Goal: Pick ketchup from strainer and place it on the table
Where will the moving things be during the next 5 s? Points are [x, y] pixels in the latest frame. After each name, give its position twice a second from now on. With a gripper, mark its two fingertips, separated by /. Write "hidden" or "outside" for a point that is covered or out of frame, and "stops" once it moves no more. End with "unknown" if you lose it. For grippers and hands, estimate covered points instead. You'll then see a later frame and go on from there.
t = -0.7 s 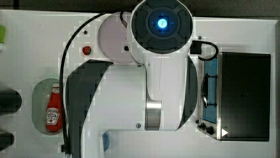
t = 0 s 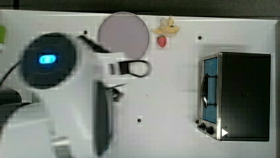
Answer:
red ketchup bottle: hidden hidden [54, 109] [54, 109] [54, 109] [54, 109] [51, 105] [46, 101] hidden hidden hidden
gripper: [109, 93]/[84, 78] [53, 109]/[27, 105] [39, 117]/[14, 117] [58, 117]/[37, 116] [62, 115]/[42, 112] [63, 116]/[49, 114] [61, 116]/[47, 115] [52, 111]/[36, 109] [67, 91]/[49, 86] [143, 75]/[129, 69] [164, 91]/[152, 84]

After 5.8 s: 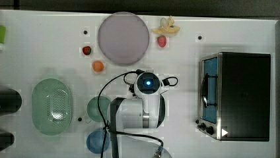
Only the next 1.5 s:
gripper: [153, 99]/[137, 92] [157, 89]/[139, 80] [164, 73]/[141, 52] [157, 72]/[133, 49]

